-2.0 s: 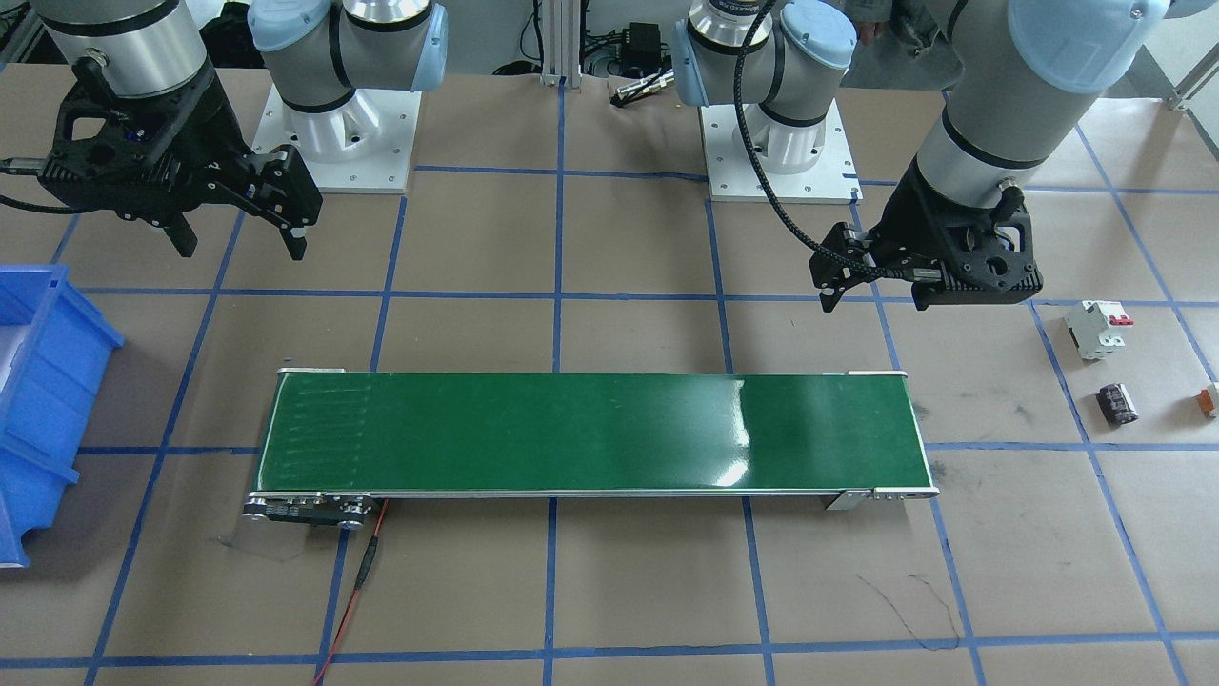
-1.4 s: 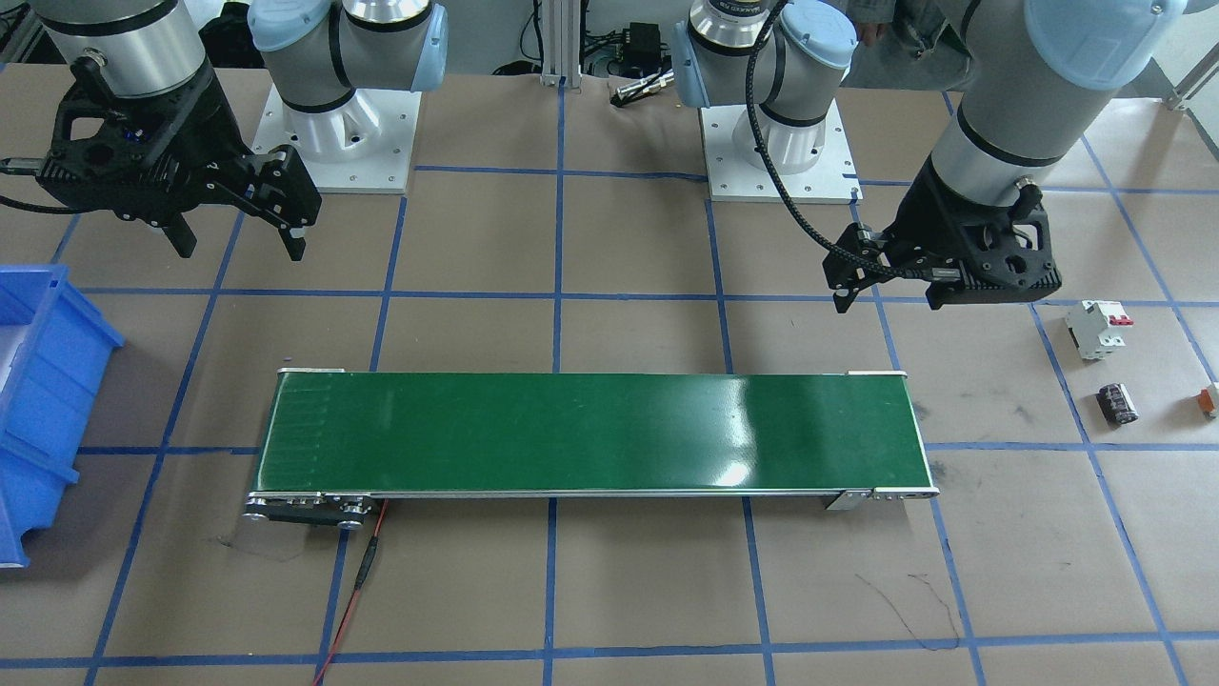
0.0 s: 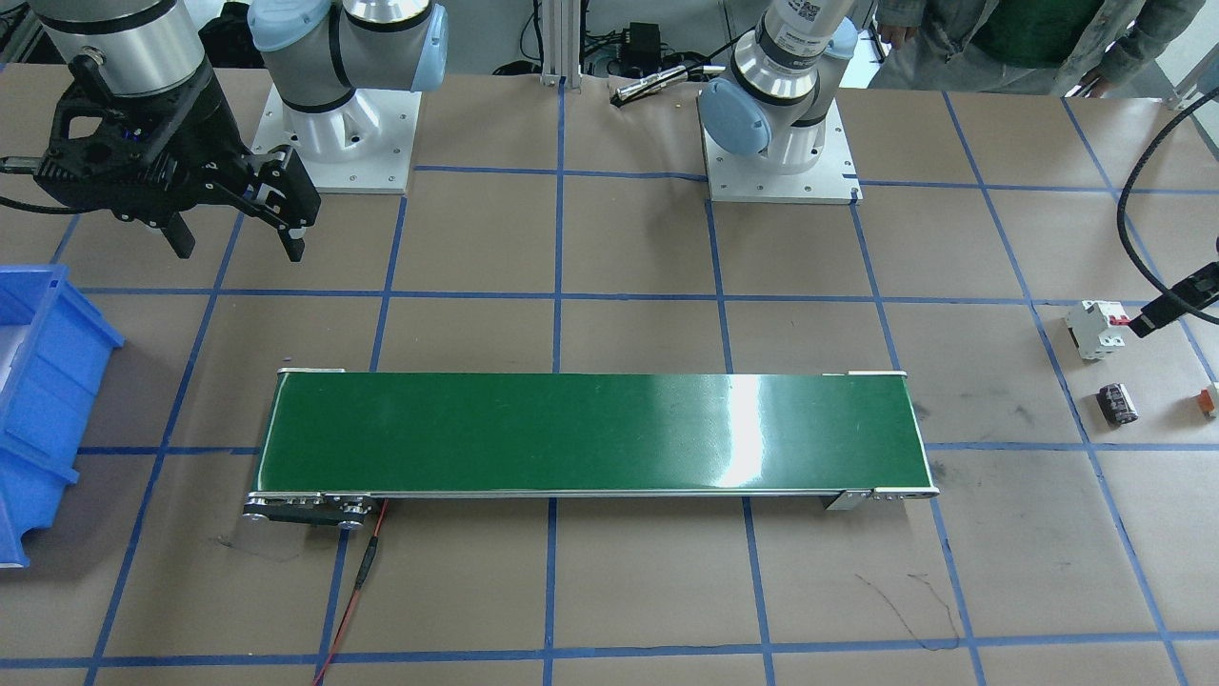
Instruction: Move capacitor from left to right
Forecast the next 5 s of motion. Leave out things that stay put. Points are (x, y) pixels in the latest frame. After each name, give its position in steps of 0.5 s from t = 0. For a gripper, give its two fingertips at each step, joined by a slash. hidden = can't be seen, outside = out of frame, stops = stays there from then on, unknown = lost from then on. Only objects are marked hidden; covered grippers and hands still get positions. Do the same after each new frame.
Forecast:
small black capacitor: (1116, 404) (1116, 404) (1116, 404) (1116, 404) (1116, 404) (1116, 404) (1120, 402) (1118, 391) (1081, 373) (1045, 355) (992, 348)
robot's left gripper: (1188, 303)/(1137, 332) (1181, 352)/(1118, 359) (1200, 378)/(1135, 384) (1184, 391)/(1125, 401) (1154, 401)/(1100, 410) (1140, 404)/(1095, 412) (1121, 409)/(1102, 413) (1153, 397)/(1131, 401) (1144, 369)/(1119, 373) (1087, 354)/(1060, 358) (1016, 356)/(989, 359)

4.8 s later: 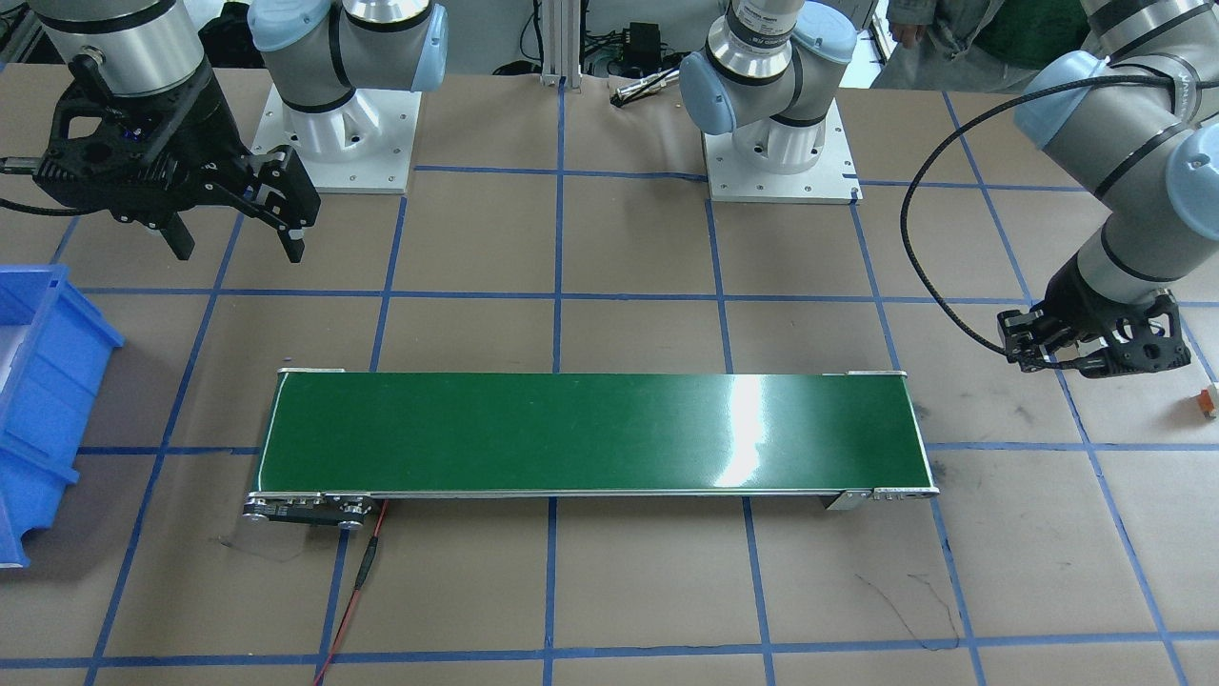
small black capacitor: (1021, 343) (939, 359) (899, 391) (860, 424) (851, 433) (851, 435) (847, 437) (831, 438) (798, 439) (765, 440) (732, 440)
robot's left gripper: (1036, 354)/(1009, 357) (958, 374)/(931, 373) (888, 406)/(861, 403) (873, 439)/(847, 438) (874, 443)/(849, 444) (875, 442)/(850, 445) (874, 443)/(846, 446) (895, 434)/(835, 441) (970, 436)/(885, 447) (993, 401)/(901, 412) (912, 352)/(826, 354)
robot's right gripper: (294, 256)/(192, 253) (294, 257)/(192, 254) (294, 256)/(192, 253) (293, 256)/(190, 253) (293, 256)/(191, 253) (293, 256)/(191, 253) (293, 256)/(191, 253) (293, 256)/(191, 253) (292, 258)/(190, 256) (285, 272)/(186, 278) (324, 295)/(237, 305)

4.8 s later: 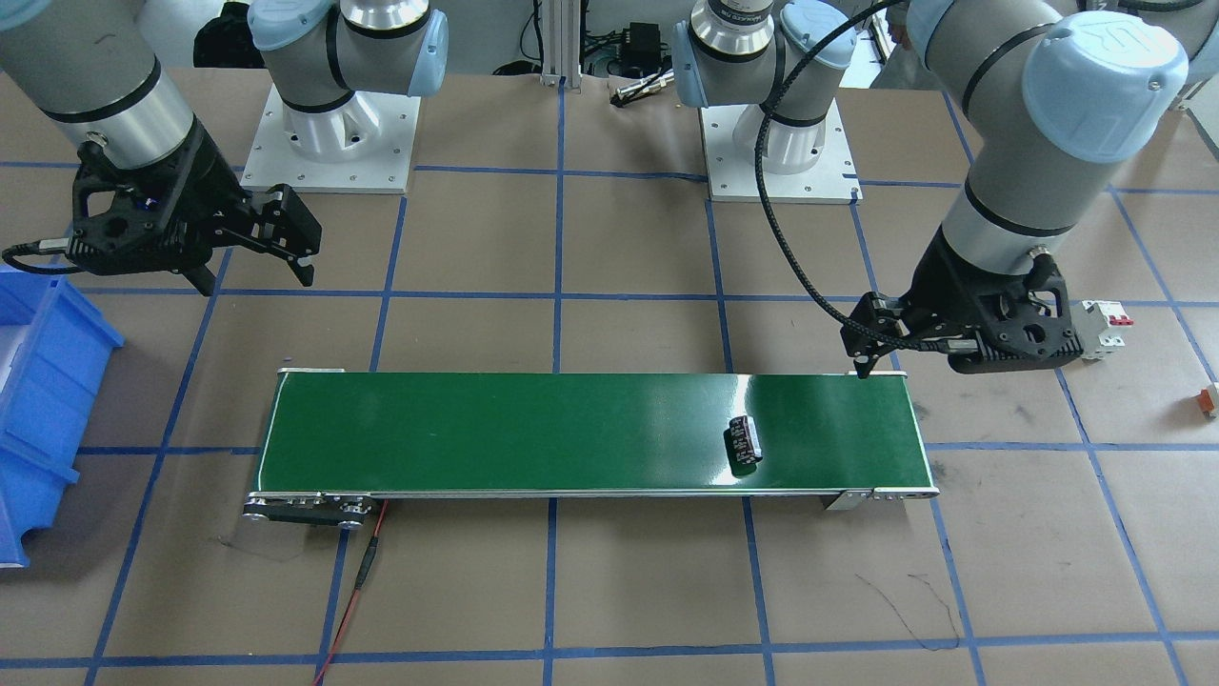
small black capacitor: (743, 440) (713, 440) (683, 440) (650, 440) (618, 440) (585, 440) (553, 440) (522, 440) (491, 440) (461, 440) (431, 440)
robot's left gripper: (948, 365)/(861, 371) (870, 345)/(786, 342) (859, 340)/(775, 335) stops
robot's right gripper: (308, 281)/(217, 290) (344, 319)/(261, 332) (365, 353)/(288, 367) (368, 371)/(293, 385) (374, 385)/(301, 398) (383, 398)/(314, 411) (392, 399)/(325, 413) (396, 400)/(329, 414) (397, 402)/(331, 415) (398, 408)/(334, 422) (399, 419)/(334, 433)

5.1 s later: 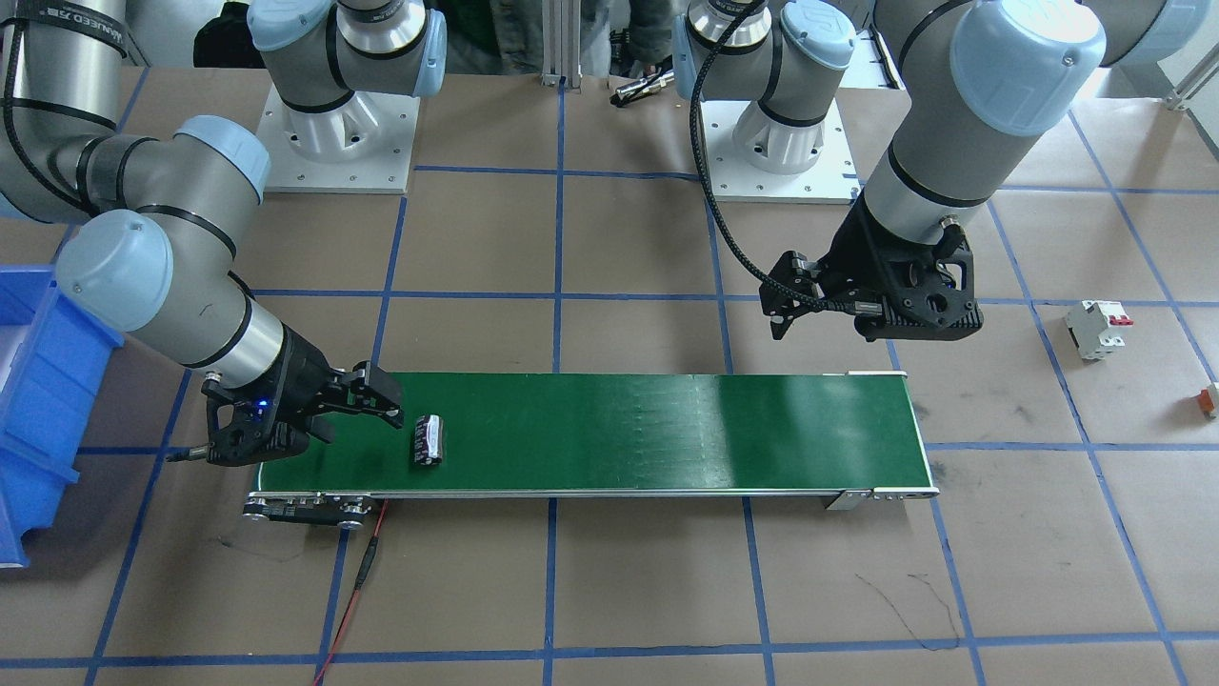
small black capacitor: (427, 440) (396, 440) (372, 438) (367, 432) (292, 405) (198, 372) hidden hidden hidden hidden hidden
robot's right gripper: (399, 421)/(335, 434) (400, 429)/(338, 441) (399, 440)/(343, 451) (385, 439)/(361, 444) (344, 433)/(316, 437) (214, 391)/(178, 392) (10, 331)/outside outside outside outside outside

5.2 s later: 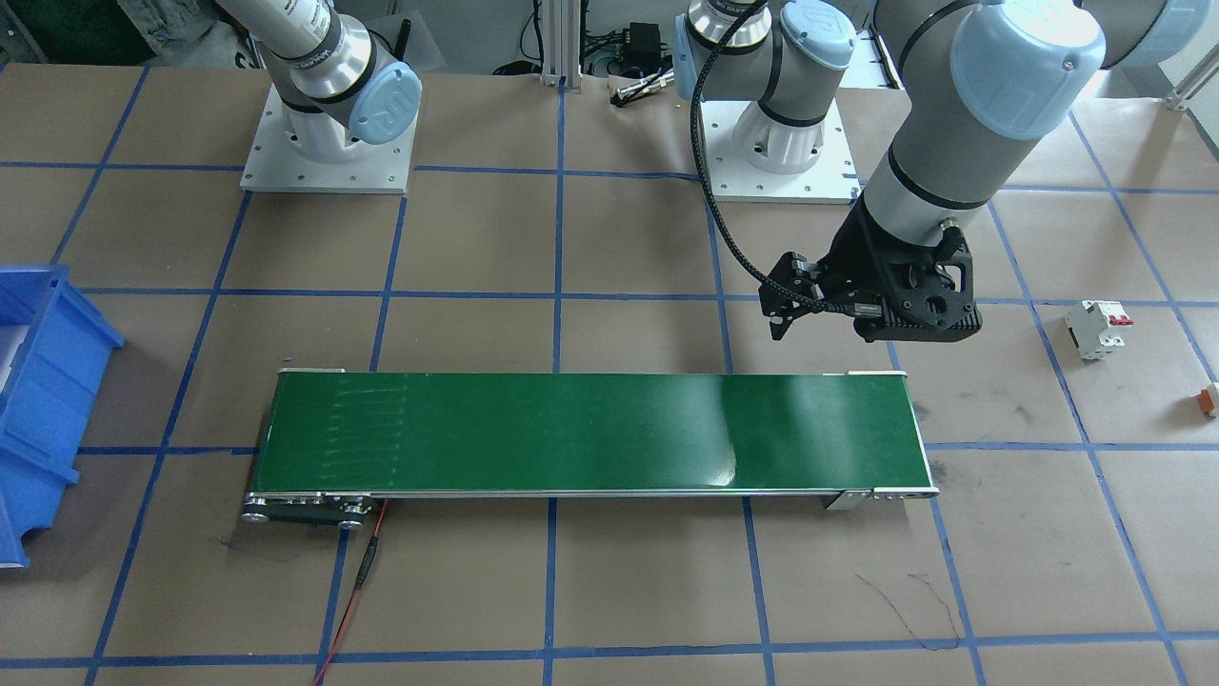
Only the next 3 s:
robot's right gripper: outside outside outside outside (151, 265)/(51, 254) (291, 260)/(193, 250) (351, 256)/(255, 247)

